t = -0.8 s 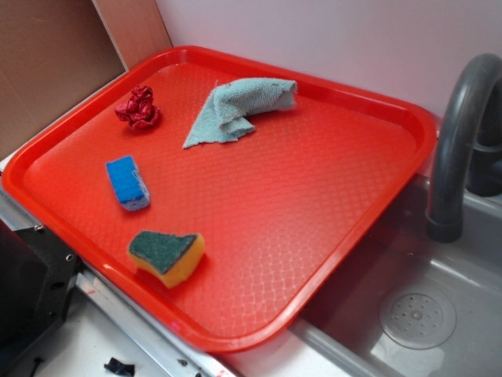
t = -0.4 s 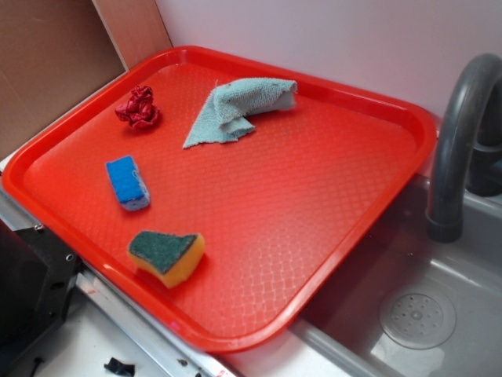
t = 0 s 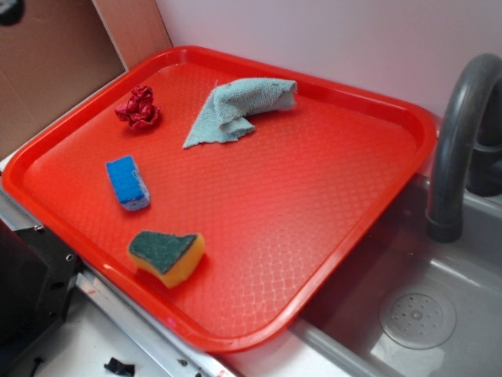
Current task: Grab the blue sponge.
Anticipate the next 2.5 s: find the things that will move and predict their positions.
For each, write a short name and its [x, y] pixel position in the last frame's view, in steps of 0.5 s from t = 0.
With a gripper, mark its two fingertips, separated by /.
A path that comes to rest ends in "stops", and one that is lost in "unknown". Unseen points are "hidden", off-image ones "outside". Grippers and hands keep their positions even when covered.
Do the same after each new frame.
blue sponge: [128, 183] [128, 183] [128, 183] [128, 183] [124, 182] [109, 137]
robot's right gripper: outside/[13, 14] [25, 90]/[92, 68] [87, 151]/[146, 135] [112, 184]/[168, 173] [122, 192]/[164, 185] [112, 151]/[151, 151]

